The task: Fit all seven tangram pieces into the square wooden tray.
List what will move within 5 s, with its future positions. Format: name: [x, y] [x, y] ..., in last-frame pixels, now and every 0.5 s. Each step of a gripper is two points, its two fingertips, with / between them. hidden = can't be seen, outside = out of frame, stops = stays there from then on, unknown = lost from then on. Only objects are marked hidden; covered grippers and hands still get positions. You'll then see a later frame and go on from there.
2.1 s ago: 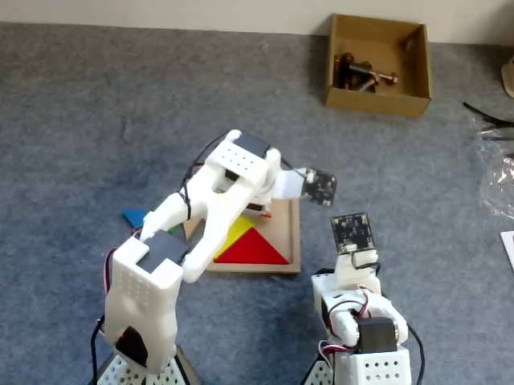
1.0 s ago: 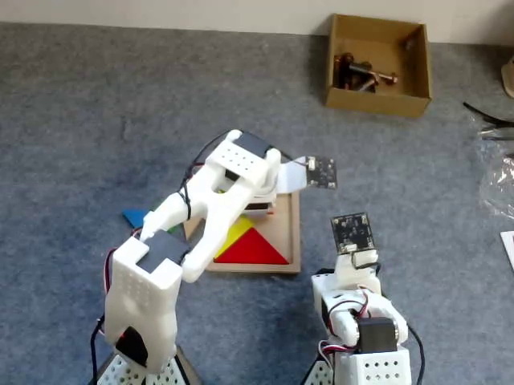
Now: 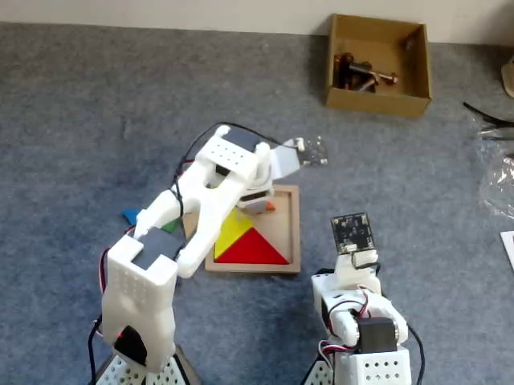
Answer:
square wooden tray: [252, 228] [252, 228] [255, 213] stops
large red triangle: [252, 250] [252, 250] [257, 237] stops
orange parallelogram: [250, 205] [250, 204] hidden hidden [246, 188] [246, 188] [246, 188] hidden hidden hidden [242, 191]
left gripper: [247, 196]/[252, 213] [247, 195]/[252, 213] [243, 180]/[248, 198] [243, 180]/[248, 198] [236, 179]/[240, 196] [230, 177]/[235, 194] [231, 177]/[236, 194] [235, 179]/[239, 195] [239, 180]/[242, 197] [239, 179]/[241, 196] [234, 175]/[237, 190]

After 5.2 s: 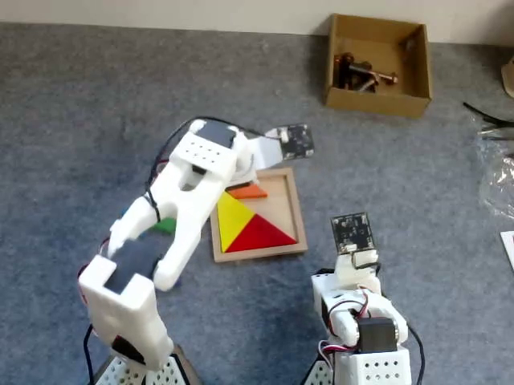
left gripper: [231, 172]/[234, 187] [239, 190]/[242, 204] [246, 209]/[247, 222] [248, 219]/[249, 233] [248, 220]/[249, 233] [249, 216]/[249, 229] [242, 203]/[243, 217] [243, 208]/[245, 222] [240, 217]/[242, 231] [213, 214]/[216, 226] [181, 209]/[187, 220]

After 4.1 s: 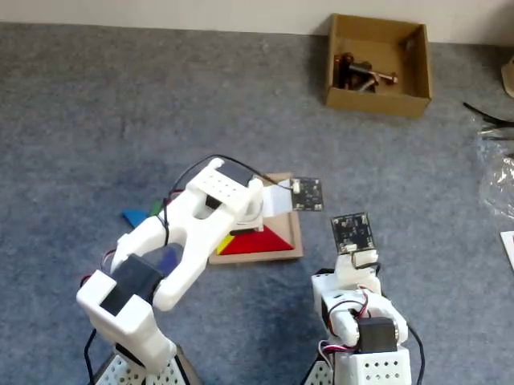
left gripper: [240, 218]/[242, 232] [209, 213]/[212, 226] [177, 209]/[183, 220] [145, 204]/[153, 213] [135, 212]/[143, 222] [140, 213]/[149, 223] [150, 216]/[160, 224] [152, 219]/[164, 226] [150, 217]/[161, 223] [143, 216]/[155, 220] [127, 219]/[140, 222]

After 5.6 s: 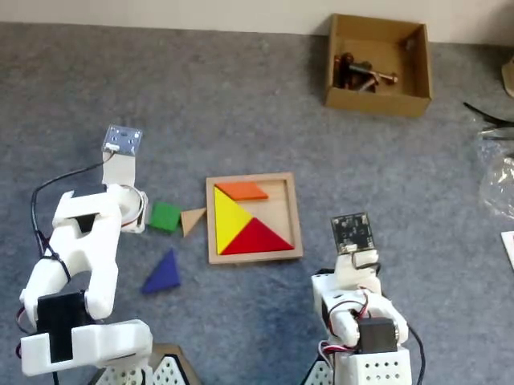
left gripper: [128, 217]/[142, 220] [127, 214]/[140, 217] [138, 213]/[150, 218] [145, 211]/[157, 219] [139, 208]/[151, 214] [130, 202]/[142, 209] [131, 199]/[142, 209] [132, 197]/[142, 209] [131, 192]/[141, 206] [130, 187]/[141, 202] [129, 185]/[141, 200]

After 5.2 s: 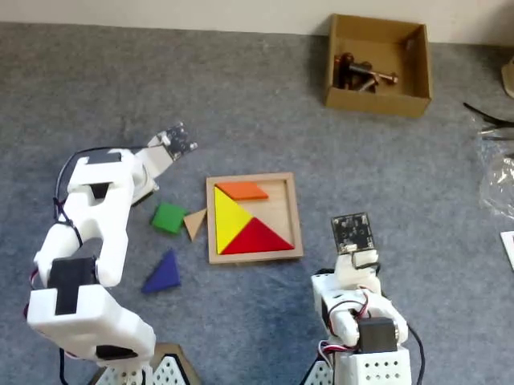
left gripper: [128, 184]/[141, 199] [137, 186]/[149, 201] [136, 175]/[149, 188] [179, 183]/[186, 199] [223, 192]/[224, 209] [252, 197]/[250, 215] [251, 205]/[248, 222] [249, 208]/[246, 226] [247, 208]/[244, 227] stops

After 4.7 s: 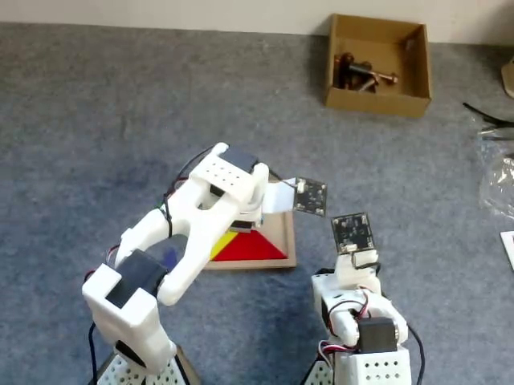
left gripper: [245, 209]/[242, 229] [245, 209]/[242, 230] [245, 209]/[242, 231] [243, 209]/[241, 231] [243, 209]/[240, 231] [243, 209]/[241, 230] [241, 215]/[236, 237] [242, 203]/[243, 224] [241, 201]/[252, 217] [243, 211]/[259, 241] [238, 209]/[266, 246]

